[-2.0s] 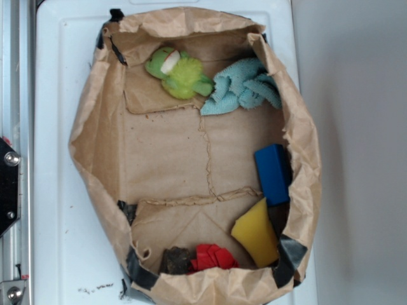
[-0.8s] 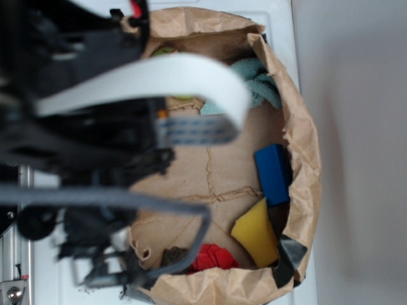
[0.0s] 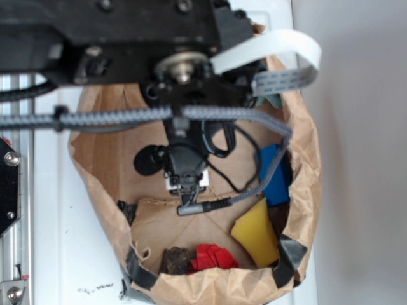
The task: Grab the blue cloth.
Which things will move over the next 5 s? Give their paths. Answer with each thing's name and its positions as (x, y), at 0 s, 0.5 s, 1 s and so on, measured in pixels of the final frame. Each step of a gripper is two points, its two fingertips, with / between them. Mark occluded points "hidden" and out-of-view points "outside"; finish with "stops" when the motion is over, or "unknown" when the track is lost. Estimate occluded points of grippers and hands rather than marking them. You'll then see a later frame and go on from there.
black robot gripper: (184, 83)/(189, 172) (184, 83)/(189, 172) (201, 78)/(207, 164) (226, 68)/(232, 150) (242, 65)/(249, 143) (252, 65)/(252, 140) (256, 69)/(249, 140) (217, 82)/(207, 140) (182, 89)/(171, 141) (213, 81)/(205, 141) (280, 69)/(277, 143)

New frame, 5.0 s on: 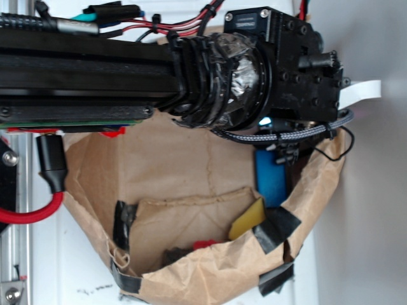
black robot gripper: (280, 69)/(277, 143) (285, 69)/(281, 143) (261, 65)/(263, 144) (252, 63)/(258, 143) (251, 62)/(255, 141) (245, 64)/(246, 140) (231, 65)/(224, 139) (231, 64)/(224, 136) (233, 64)/(226, 135) (233, 65)/(226, 137) (233, 67)/(226, 137)

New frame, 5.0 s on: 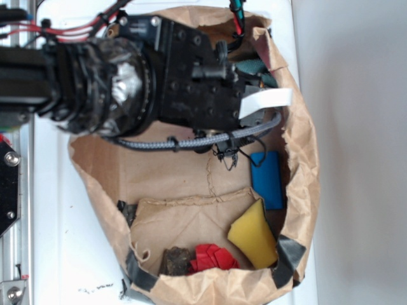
black robot gripper: (233, 67)/(226, 137) (233, 67)/(226, 138) (233, 65)/(227, 139) (236, 64)/(230, 136) (238, 63)/(232, 134) (241, 62)/(233, 132) (243, 62)/(233, 132) (251, 66)/(240, 132) (258, 70)/(245, 128) (258, 86)/(250, 111) (253, 94)/(249, 108)

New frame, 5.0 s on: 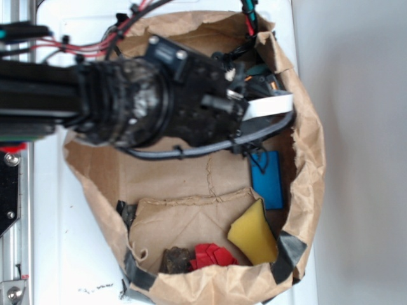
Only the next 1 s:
light blue cloth: (241, 91) (196, 120) (196, 132)
black robot gripper: (253, 94)/(249, 108) (190, 114)/(188, 128) (186, 120)/(186, 136)

